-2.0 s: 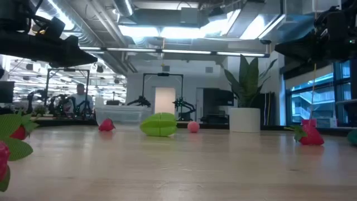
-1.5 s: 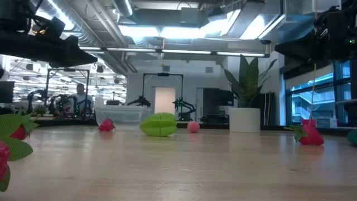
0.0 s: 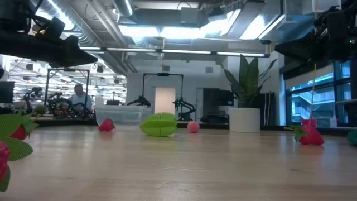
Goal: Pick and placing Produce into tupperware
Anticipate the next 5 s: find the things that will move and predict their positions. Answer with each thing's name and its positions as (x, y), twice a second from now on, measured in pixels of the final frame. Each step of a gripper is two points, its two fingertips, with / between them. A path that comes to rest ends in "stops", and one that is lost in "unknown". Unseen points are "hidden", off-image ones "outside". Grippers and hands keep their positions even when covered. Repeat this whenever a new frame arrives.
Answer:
robot's left gripper: (95, 62)/(98, 61) (95, 62)/(98, 61) (95, 62)/(98, 61) (94, 62)/(98, 61) (93, 63)/(99, 60) (98, 46)/(101, 39) (116, 53)/(117, 49) (113, 75)/(114, 72) (112, 86)/(113, 83) (111, 86)/(113, 82) (106, 96)/(113, 91)

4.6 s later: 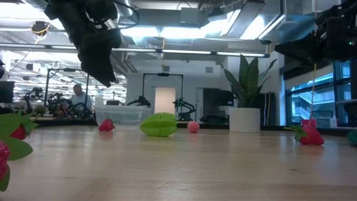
robot's left gripper: (110, 87)/(114, 82) (104, 103)/(110, 99) (109, 114)/(114, 113) (104, 120)/(110, 120) (104, 124)/(108, 124) (105, 125)/(109, 126) (106, 125)/(110, 126) (105, 129)/(110, 131) stops

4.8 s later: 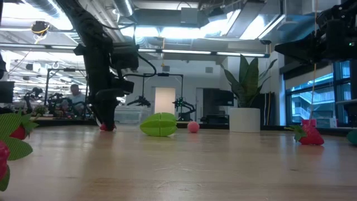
red toy strawberry: (107, 126) (107, 126) (109, 119) (122, 94) (133, 74) (130, 93) (129, 106) (128, 117) (128, 122) stops
robot's left gripper: (107, 130)/(110, 131) (107, 130)/(110, 131) (106, 127)/(108, 127) (123, 96)/(125, 96) (130, 74)/(134, 75) (129, 95)/(132, 96) (129, 111)/(133, 112) (128, 116)/(132, 117) (127, 116)/(131, 117) (137, 68)/(141, 67) (141, 49)/(144, 46)

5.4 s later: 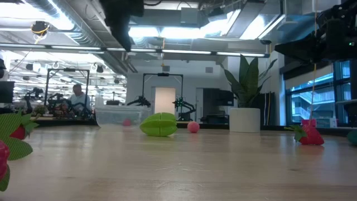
robot's left gripper: (129, 52)/(129, 48) (90, 67)/(89, 63) (41, 95)/(37, 95) (29, 105)/(26, 108) (25, 114)/(22, 117) (23, 123)/(20, 126) (29, 127)/(28, 131) (22, 128)/(21, 132) stops

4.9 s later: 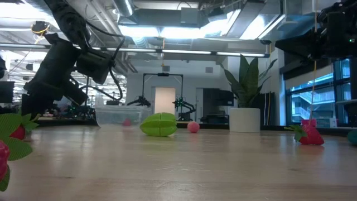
small red toy strawberry: hidden hidden hidden hidden hidden (129, 67) (130, 78) (131, 91) (132, 104) (134, 123) (133, 123)
robot's left gripper: (21, 130)/(21, 131) (23, 130)/(22, 132) (22, 131)/(22, 132) (23, 130)/(23, 131) (68, 114)/(69, 113) (124, 78)/(127, 77) (131, 62)/(134, 62) (130, 93)/(133, 94) (131, 106)/(134, 106) (130, 105)/(135, 106) (122, 104)/(127, 105)

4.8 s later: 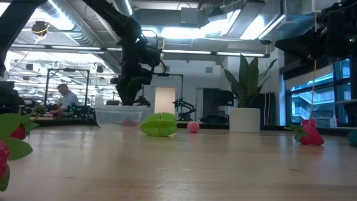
robot's left gripper: (125, 105)/(130, 106) (128, 94)/(131, 95) (138, 69)/(140, 65) (128, 56)/(119, 43) (102, 43)/(96, 17) (40, 72)/(25, 57) (10, 102)/outside (7, 132)/outside (14, 139)/(3, 141) (16, 139)/(9, 141) (5, 139)/outside

